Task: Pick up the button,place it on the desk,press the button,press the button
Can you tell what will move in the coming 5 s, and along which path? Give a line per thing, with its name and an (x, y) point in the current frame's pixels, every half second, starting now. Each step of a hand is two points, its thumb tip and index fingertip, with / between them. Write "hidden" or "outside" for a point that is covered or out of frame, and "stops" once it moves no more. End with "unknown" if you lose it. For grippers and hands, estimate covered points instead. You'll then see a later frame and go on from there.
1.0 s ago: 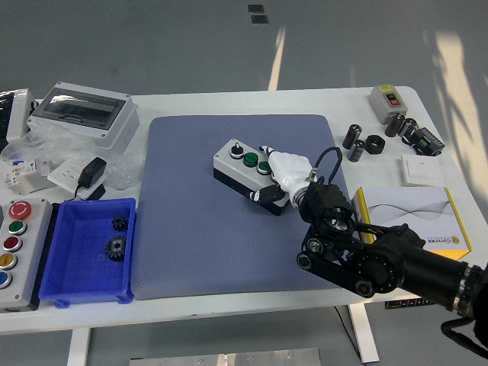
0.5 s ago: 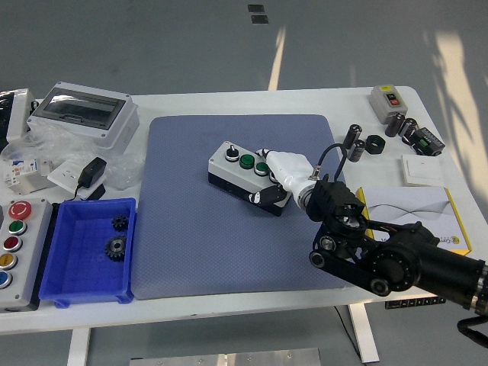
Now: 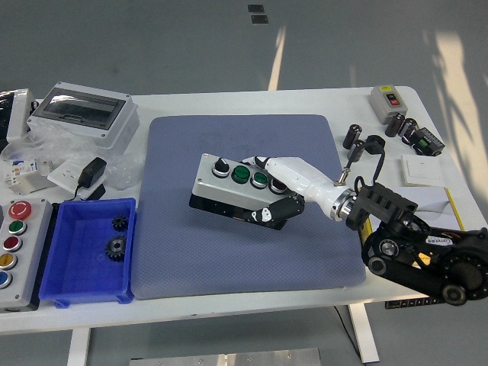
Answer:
grey button box with four controls: (241, 191) (250, 216) (261, 223) (257, 219) stops
white and black robot hand: (246, 216)/(242, 162) (255, 239)/(244, 188) (264, 242)/(255, 196) (260, 232)/(248, 188) (260, 218)/(247, 184) (266, 187)/(252, 153) (306, 181)/(289, 152) (304, 206)/(289, 202) (296, 214)/(282, 213) (297, 212)/(286, 212) (300, 182)/(285, 178)

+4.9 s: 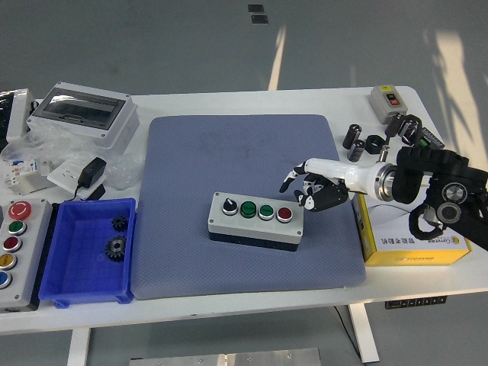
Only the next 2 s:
white and black robot hand: (296, 192)/(281, 191) (315, 142)/(303, 129) (333, 158)/(328, 136) (344, 163)/(335, 138) (355, 162)/(340, 138)

